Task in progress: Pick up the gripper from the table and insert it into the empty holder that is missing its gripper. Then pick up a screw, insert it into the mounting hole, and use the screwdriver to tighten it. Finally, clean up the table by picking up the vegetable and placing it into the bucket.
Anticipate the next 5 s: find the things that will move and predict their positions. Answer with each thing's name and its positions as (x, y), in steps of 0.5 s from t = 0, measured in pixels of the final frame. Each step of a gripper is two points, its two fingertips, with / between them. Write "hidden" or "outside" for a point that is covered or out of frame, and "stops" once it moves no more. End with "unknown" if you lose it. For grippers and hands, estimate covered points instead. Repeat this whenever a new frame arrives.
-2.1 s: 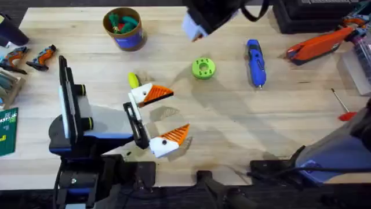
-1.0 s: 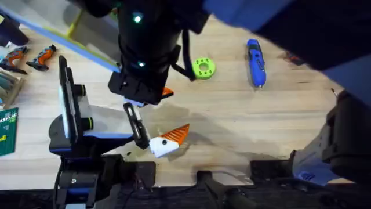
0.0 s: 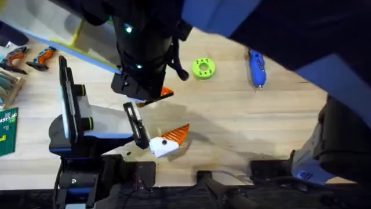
right gripper: (144, 90)/(147, 91) (144, 90)/(147, 91) (144, 91)/(147, 91) (144, 91)/(147, 91) (143, 91)/(147, 92) (143, 93)/(147, 91) (142, 98)/(149, 80) (144, 97)/(161, 56) (179, 76)/(206, 51) (222, 63)/(258, 54) (252, 51)/(284, 51)

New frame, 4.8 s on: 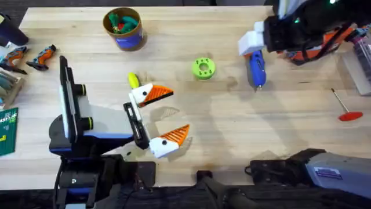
small black screw: (144, 93) (144, 93) (144, 93) (151, 109) stops
left gripper: (173, 92)/(190, 124) (173, 92)/(190, 124) (173, 92)/(190, 124) (180, 106)/(181, 108) stops
right gripper: (245, 57)/(278, 53) (260, 45)/(289, 49) (256, 46)/(287, 52) (256, 46)/(287, 52) (251, 45)/(290, 42) (245, 58)/(276, 55) (246, 52)/(275, 50) (240, 57)/(267, 55) (240, 59)/(267, 56) (241, 60)/(264, 60) (247, 60)/(262, 60)

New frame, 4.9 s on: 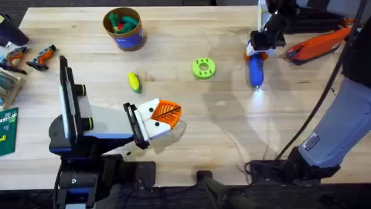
blue electric screwdriver: (255, 64) (259, 36) (262, 8) (239, 2) (210, 6) (184, 21) (160, 35) (146, 45) (141, 52) (140, 54) (139, 55)
right gripper: (247, 60)/(262, 60) outside outside outside outside (164, 7)/(169, 0) (147, 28)/(152, 12) (132, 51)/(137, 27) (128, 61)/(133, 36) (127, 64)/(132, 38) (126, 65)/(131, 39)

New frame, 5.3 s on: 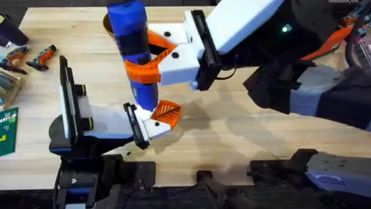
blue electric screwdriver: (137, 56) (137, 55) (136, 56) (136, 57) (136, 57) (136, 58) (136, 59) (136, 59) (137, 54) (155, 26) (228, 13)
right gripper: (125, 67)/(130, 41) (125, 67)/(130, 41) (124, 69)/(130, 42) (124, 70)/(130, 44) (124, 70)/(130, 44) (125, 70)/(130, 44) (125, 71)/(130, 45) (125, 71)/(130, 45) (124, 62)/(129, 37) (118, 24)/(124, 2) outside

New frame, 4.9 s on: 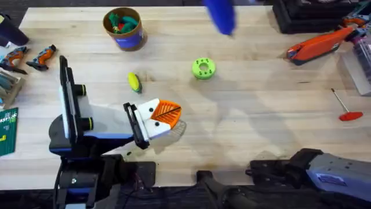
blue electric screwdriver: (218, 5) (255, 43) (245, 59) (244, 62) stops
small black screw: (151, 109) (151, 109) (151, 109) (150, 107) (146, 100) (138, 88) (119, 77) hidden hidden hidden hidden
left gripper: (180, 106)/(181, 108) (180, 106)/(181, 108) (180, 106)/(182, 108) (180, 105)/(183, 111) (176, 97)/(185, 114) (167, 84)/(186, 114) (149, 67)/(176, 90) (131, 55)/(164, 71) (112, 45)/(151, 53) (97, 53)/(141, 53) (99, 85)/(138, 75)
right gripper: outside (240, 51)/(249, 32) (236, 66)/(240, 53) (238, 70)/(243, 52) (237, 67)/(248, 46) (240, 57)/(255, 34) (261, 37)/(270, 15) (265, 52)/(271, 37) (264, 76)/(269, 68) (263, 91)/(268, 87) (263, 91)/(268, 87)

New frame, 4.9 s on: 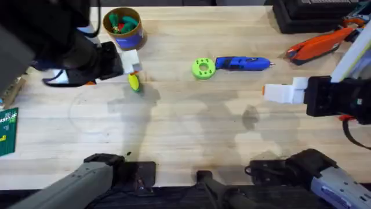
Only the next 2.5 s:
yellow toy corn: (134, 82) (134, 82) (134, 82) (133, 84) (122, 41) (118, 12)
left gripper: (96, 84)/(137, 74) (114, 91)/(143, 80) (124, 91)/(145, 81) (128, 91)/(141, 86) (117, 47)/(130, 42) (114, 15)/(126, 12)

